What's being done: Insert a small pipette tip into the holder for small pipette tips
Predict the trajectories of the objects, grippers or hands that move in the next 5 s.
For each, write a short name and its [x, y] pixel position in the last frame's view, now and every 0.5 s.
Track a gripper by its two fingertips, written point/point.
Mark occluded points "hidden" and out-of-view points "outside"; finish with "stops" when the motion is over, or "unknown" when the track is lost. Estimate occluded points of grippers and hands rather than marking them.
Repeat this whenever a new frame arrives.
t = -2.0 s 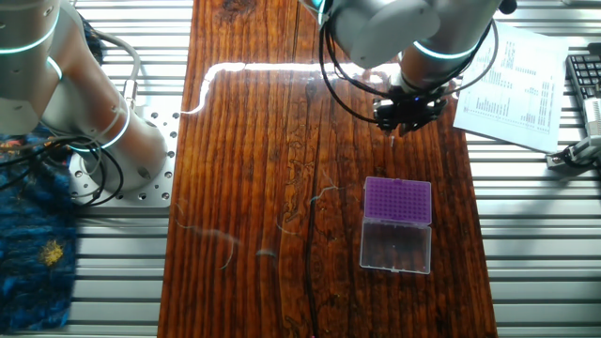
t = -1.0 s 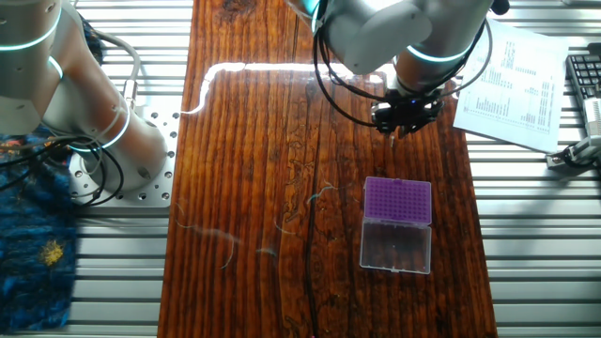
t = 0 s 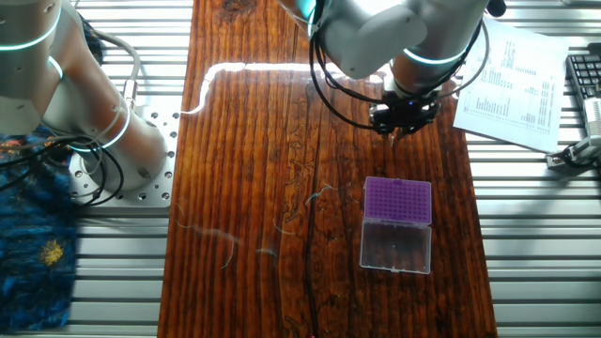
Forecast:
gripper: [387, 139]/[398, 139] [387, 139]/[397, 139] [387, 140]/[396, 140] [387, 139]/[396, 139] [387, 139]/[396, 139] [387, 139]/[395, 139] [392, 138]/[393, 138] [397, 137]/[398, 137] [404, 146]/[406, 146] [406, 149]/[408, 149] [405, 153]/[407, 153]

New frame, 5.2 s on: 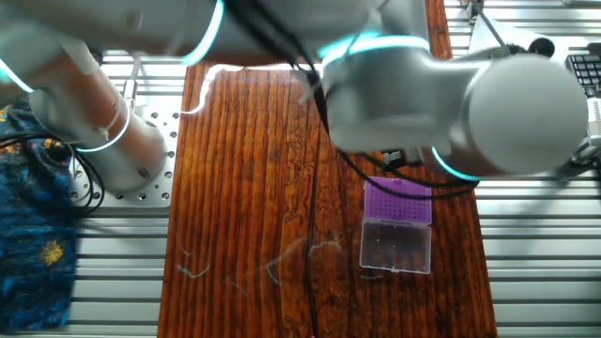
gripper: [404, 154]/[405, 154] [397, 164]/[399, 164] [396, 168]/[398, 168] [398, 168]/[399, 167] [399, 166]/[401, 166] [399, 167]/[400, 166] [398, 168]/[399, 168] [398, 170]/[400, 170] [397, 170]/[398, 170] stops

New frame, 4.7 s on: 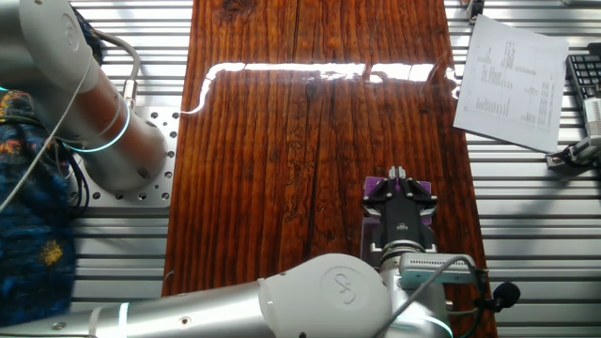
small clear pipette tip: [397, 172] [396, 175] [394, 176] [390, 177] stops
gripper: [395, 171]/[396, 171] [394, 173]/[396, 173] [393, 173]/[394, 173] [389, 176]/[390, 176] stops

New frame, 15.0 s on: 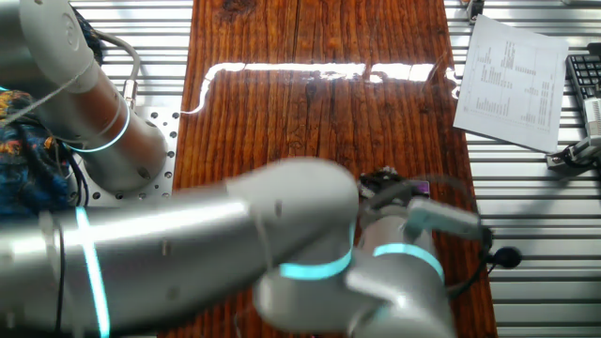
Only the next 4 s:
gripper: [390, 171]/[390, 171] [395, 170]/[395, 170] [398, 170]/[398, 170] [398, 170]/[398, 170] [391, 170]/[391, 170] [379, 169]/[379, 169] [372, 177]/[372, 177] [367, 177]/[367, 177] [366, 175]/[366, 175]

